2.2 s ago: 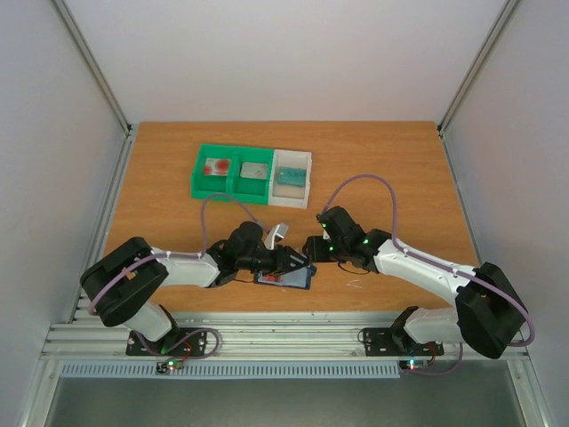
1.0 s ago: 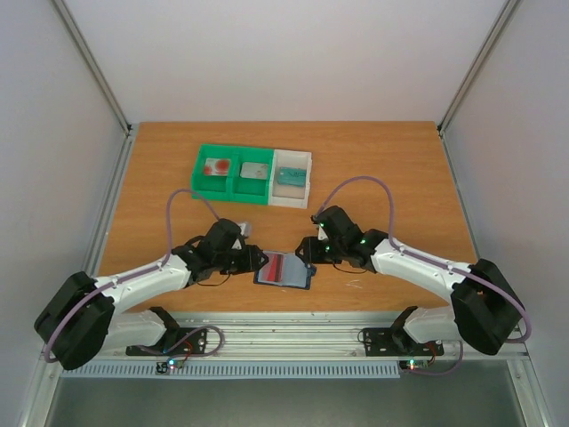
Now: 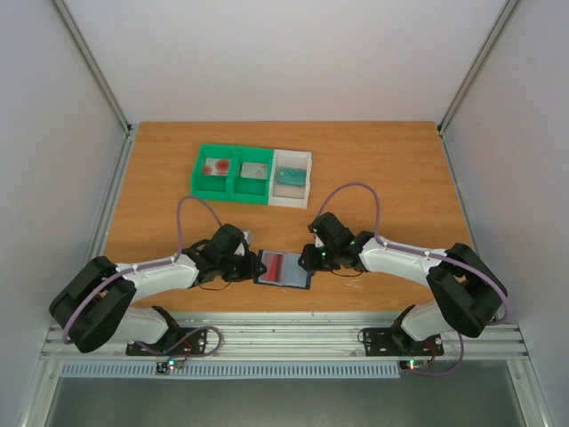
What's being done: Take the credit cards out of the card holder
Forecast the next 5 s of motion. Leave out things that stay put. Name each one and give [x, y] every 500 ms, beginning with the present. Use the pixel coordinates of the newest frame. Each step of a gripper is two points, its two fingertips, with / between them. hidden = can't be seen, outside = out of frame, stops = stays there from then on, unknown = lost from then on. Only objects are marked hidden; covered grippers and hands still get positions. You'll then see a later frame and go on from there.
robot's left gripper: [260, 271]/[267, 270] [268, 268]/[268, 268] [280, 268]/[280, 268] [291, 269]/[292, 269] [298, 268]/[302, 268] [261, 267]/[270, 267] [258, 275]/[267, 275] [265, 272]/[270, 272] [273, 271]/[273, 271] [282, 268]/[282, 268] [286, 270]/[286, 270]
robot's right gripper: [298, 262]/[305, 259] [297, 262]/[304, 258] [298, 259]/[310, 253] [297, 252]/[311, 246] [293, 255]/[305, 250] [290, 256]/[301, 252] [289, 256]/[300, 252] [290, 256]/[300, 252] [289, 256]/[299, 252] [283, 257]/[292, 255] [279, 258]/[287, 257]

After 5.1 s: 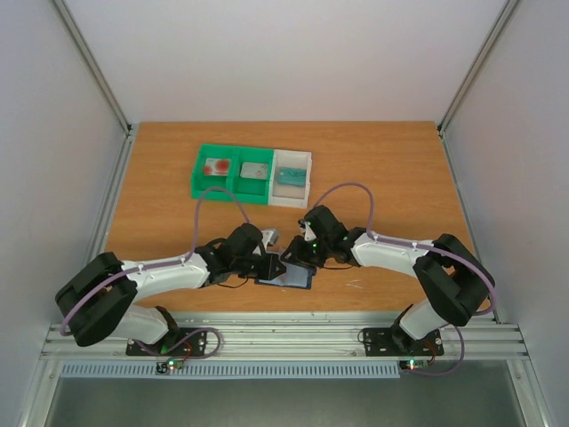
robot's left gripper: [286, 270]/[286, 270] [283, 263]/[289, 264] [277, 263]/[282, 264] [279, 268]/[284, 268] [275, 271]/[282, 271] [280, 273]/[282, 273] [278, 271]/[278, 271] [277, 271]/[277, 271] [275, 272]/[275, 272] [273, 269]/[273, 269] [265, 268]/[265, 268]
robot's right gripper: [281, 258]/[285, 257] [287, 262]/[287, 262] [292, 265]/[297, 263] [295, 259]/[300, 257] [292, 270]/[297, 268] stops

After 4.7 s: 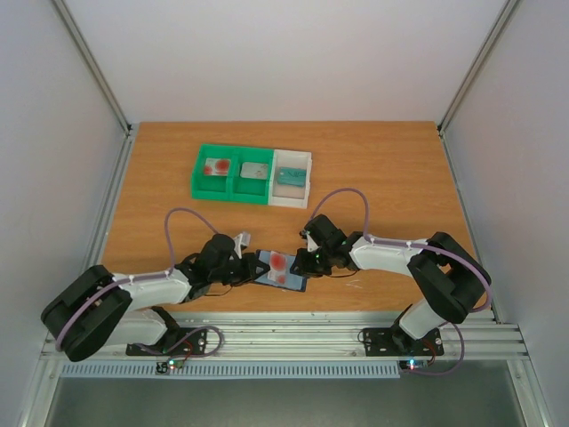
red and white credit card: [277, 268] [270, 263] [265, 261] [277, 274] [283, 280] [284, 280] [281, 267] [277, 245] [275, 232] stops
robot's left gripper: [270, 268]/[270, 268] [258, 265]/[258, 265] [258, 263]/[258, 263] [269, 275]/[269, 275] [273, 277]/[273, 277] [272, 275]/[273, 275] [253, 253]/[265, 259] [253, 250]/[263, 251] [263, 243]/[266, 241] stops
robot's right gripper: [291, 269]/[295, 268] [295, 265]/[302, 260] [295, 249]/[302, 238] [288, 260]/[291, 247] [283, 267]/[286, 255] [283, 262]/[283, 262] [282, 248]/[282, 248] [283, 228]/[283, 228] [284, 217]/[284, 217] [285, 218]/[285, 218] [283, 224]/[291, 222]

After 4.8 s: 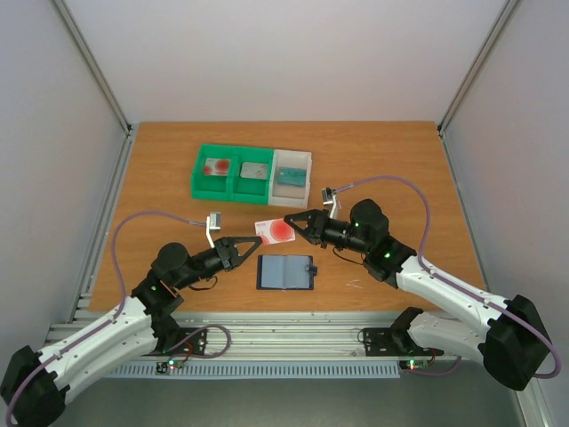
red and white credit card: [275, 231] [272, 231] [259, 221] [220, 196] [210, 172] [213, 167] [216, 161] [217, 161] [218, 162] [218, 163] [217, 166]
robot's left gripper: [261, 239]/[261, 239] [260, 238]/[260, 238] [251, 223]/[251, 223] [212, 198]/[212, 198] [205, 168]/[205, 168] [210, 155]/[210, 155] [211, 158]/[211, 158] [214, 158]/[214, 158] [213, 157]/[215, 157] [209, 156]/[215, 154] [205, 149]/[216, 145]
robot's right gripper: [285, 219]/[286, 218] [289, 234]/[306, 226] [300, 247]/[321, 235] [303, 254]/[323, 240] [302, 256]/[323, 242] [300, 253]/[321, 240] [298, 251]/[321, 239] [298, 247]/[321, 235] stops

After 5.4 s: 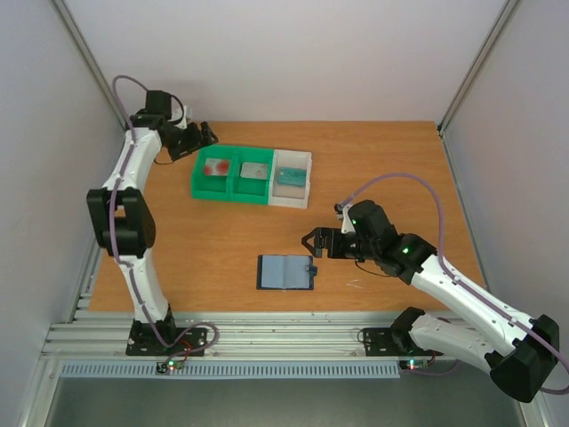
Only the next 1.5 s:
robot's left gripper: [193, 150]/[219, 140] [194, 171]/[219, 162] [209, 209]/[233, 207] [205, 213]/[227, 214]
robot's right gripper: [302, 246]/[327, 233] [313, 235]/[341, 222] [320, 227]/[351, 215] [326, 223]/[358, 210]

